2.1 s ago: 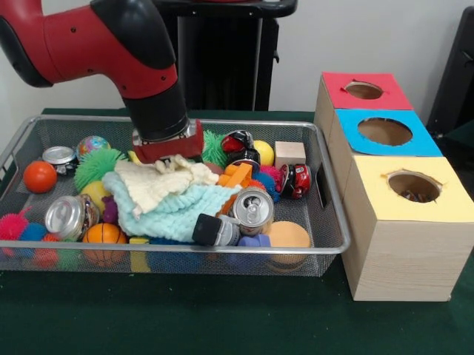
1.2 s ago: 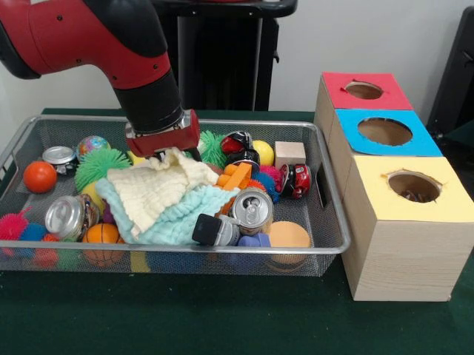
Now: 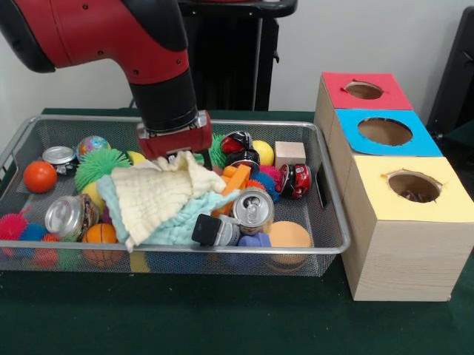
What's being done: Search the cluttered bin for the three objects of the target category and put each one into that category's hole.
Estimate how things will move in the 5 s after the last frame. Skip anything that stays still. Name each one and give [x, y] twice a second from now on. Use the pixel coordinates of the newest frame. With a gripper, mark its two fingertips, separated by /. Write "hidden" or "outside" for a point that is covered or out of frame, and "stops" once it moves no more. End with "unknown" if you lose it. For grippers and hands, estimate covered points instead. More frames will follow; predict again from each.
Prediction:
cream cloth: [160, 193] [153, 195] [139, 197] [134, 194] [132, 191] [141, 194] [170, 198] [179, 202] [180, 203] [174, 205] [170, 206]
light blue cloth: [165, 209] [162, 211] [158, 212] [156, 211] [154, 210] [158, 211] [168, 208] [173, 209] [173, 209] [166, 209] [162, 210]
long orange toy brick: [230, 189] [230, 189] [230, 189] [230, 189] [230, 189] [230, 189] [241, 193] [247, 194] [247, 193] [239, 193] [236, 195]
crushed silver and gold can: [253, 211] [253, 211] [253, 211] [253, 211] [253, 211] [253, 211] [266, 208] [277, 206] [276, 206] [273, 209] [272, 209]
gray and black toy figure: [216, 231] [216, 231] [216, 231] [216, 231] [216, 231] [216, 231] [226, 231] [230, 231] [228, 231] stops
purple toy brick: [251, 249] [251, 249] [251, 249] [251, 249] [251, 249] [251, 249] [268, 247] [277, 241] [278, 237] [273, 237] [270, 237]
gripper: [203, 187]/[178, 194] [194, 186]/[168, 191] [166, 178]/[139, 181] [151, 177]/[125, 179] [141, 183]/[115, 184] [156, 181]/[130, 182] [211, 191]/[185, 195] [219, 205]/[193, 210] [220, 209]/[194, 213] [213, 211]/[187, 215] [209, 213]/[182, 218]

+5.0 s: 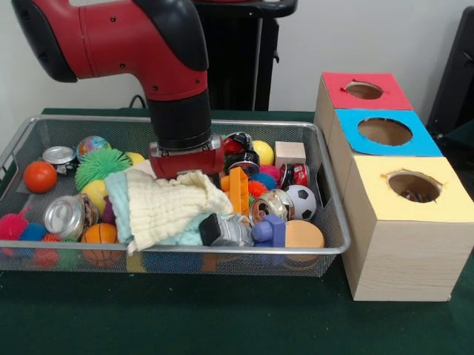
cream cloth: [170, 206] [157, 205] [132, 205] [108, 209] [102, 209] [96, 210] [76, 219] [73, 224] stops
light blue cloth: [162, 210] [153, 211] [137, 214] [121, 219] [117, 220] [117, 219] [122, 217] [130, 217] stops
wooden cube: [143, 176] [141, 177] hidden [147, 177] [147, 177] [146, 177] [144, 177] [144, 177] [144, 177] [147, 178] [158, 180]
yellow ball: [98, 198] [97, 198] hidden [67, 193] [58, 194] [53, 194] [42, 196] [59, 187] stops
small orange basketball: [101, 245] [100, 245] [96, 246] [91, 246] [90, 246] [90, 246] hidden hidden hidden hidden hidden
gripper: [209, 213]/[183, 218] [205, 211]/[179, 216] [168, 207]/[142, 210] [138, 207]/[112, 211] [129, 208]/[102, 213] [123, 206]/[97, 211] [96, 193]/[68, 197] [50, 181]/[20, 182] [50, 184]/[21, 184] [115, 172]/[90, 174] [155, 180]/[130, 185]

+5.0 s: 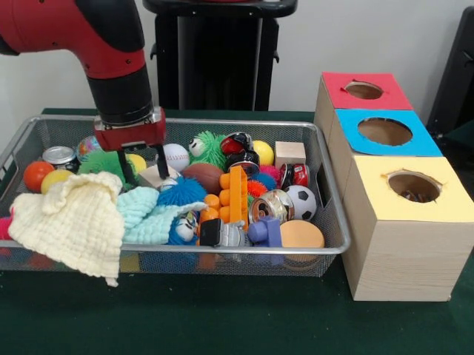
wooden cube: [158, 180] [166, 177] [179, 171] stops
brown toy football: [203, 179] [206, 179] [214, 180] stops
gripper: [157, 181]/[132, 185] [165, 174]/[140, 178] [191, 155]/[168, 158] [196, 150]/[174, 152] [203, 138]/[181, 138] [201, 125]/[179, 122] [209, 108]/[188, 103] [239, 72]/[217, 69] [246, 66]/[224, 64] [251, 76]/[229, 74] [260, 92]/[239, 90]

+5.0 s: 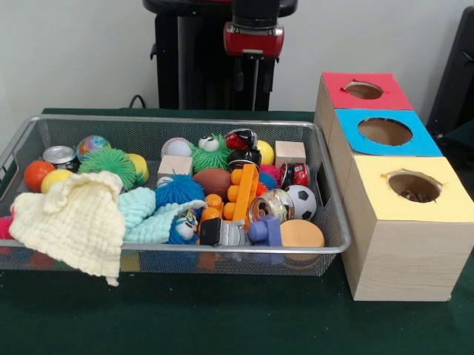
white baseball: [177, 153] [177, 153] [177, 153] [177, 153] [177, 153] [177, 153] [177, 153] [159, 153] [150, 153] stops
wooden cube: [176, 171] [176, 171] [176, 171] [176, 171] [176, 171] [176, 171] [176, 171] [164, 172] [158, 172] stops
green spiky ball with eyes: [211, 153] [211, 153] [211, 153] [211, 153] [211, 153] [211, 155] [208, 155] [192, 153] [184, 151] stops
crushed red and black can: [244, 150] [244, 150] [244, 150] [244, 150] [244, 150] [246, 158] [237, 159] [218, 158] [211, 156] [215, 158] [216, 158]
yellow ball: [259, 155] [259, 155] [259, 155] [259, 155] [259, 155] [259, 155] [256, 155] [249, 155] stops
gripper: [260, 92]/[239, 90] [267, 94]/[246, 94] [264, 98]/[242, 97] [257, 115]/[235, 114] [253, 142]/[230, 140] [256, 158]/[233, 155] [246, 160]/[224, 158] [215, 154]/[192, 152] [190, 141]/[167, 138] [169, 127]/[147, 125] [141, 131]/[119, 128]

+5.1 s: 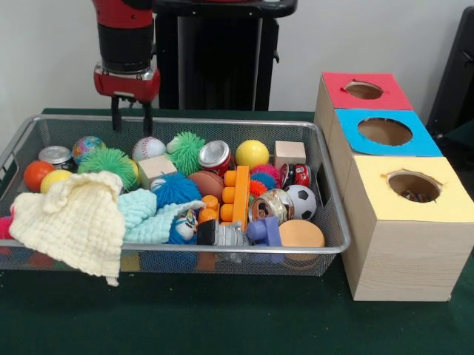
white baseball: [150, 153] [153, 158] [169, 157] [158, 156] [155, 157] [160, 158] stops
wooden cube: [158, 172] [159, 174] [168, 178] [186, 176] [190, 176] stops
green spiky ball with eyes: [187, 152] [189, 153] [201, 151] [210, 156] [212, 158] [217, 155] stops
crushed red and black can: [216, 158] [216, 158] [222, 159] [243, 155] [256, 156] [263, 155] [267, 155] stops
yellow ball: [252, 155] [252, 155] [257, 155] [260, 149] stops
brown toy football: [204, 186] [204, 186] [205, 186] [221, 186] stops
long orange toy brick: [237, 197] [237, 197] [237, 197] [244, 195] [248, 195] stops
gripper: [139, 136]/[117, 133] [147, 147]/[124, 145] [175, 163]/[151, 162] [215, 179]/[192, 180] [228, 186]/[205, 186] [233, 169]/[210, 169] [233, 130]/[207, 128] [235, 134]/[209, 133] [238, 141]/[213, 141] [224, 161]/[198, 159] [206, 194]/[179, 192]

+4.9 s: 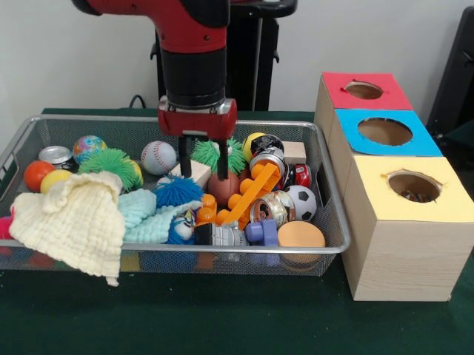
cream cloth: [73, 224] [73, 224] [73, 224] [62, 223] [36, 205] [13, 188] [10, 184] [19, 180] stops
light blue cloth: [131, 217] [131, 217] [130, 219] [119, 216] [95, 205] [65, 193] [60, 191] [75, 196] [76, 199] stops
green spiky ball: [109, 170] [109, 170] [107, 170] [106, 170] [113, 170] [120, 170] stops
purple toy brick: [264, 240] [264, 240] [277, 240] [266, 245] [262, 247] stops
small orange basketball: hidden hidden hidden hidden [68, 231] [58, 225] [55, 222] [72, 227] stops
gripper: [211, 182]/[184, 180] [193, 231]/[165, 228] [185, 240]/[158, 236] [168, 242]/[141, 239] [119, 226]/[93, 222] [76, 206]/[52, 201] [77, 204]/[51, 200] [121, 201]/[94, 198] [139, 189]/[112, 187] [144, 179]/[116, 177] [168, 189]/[141, 188]

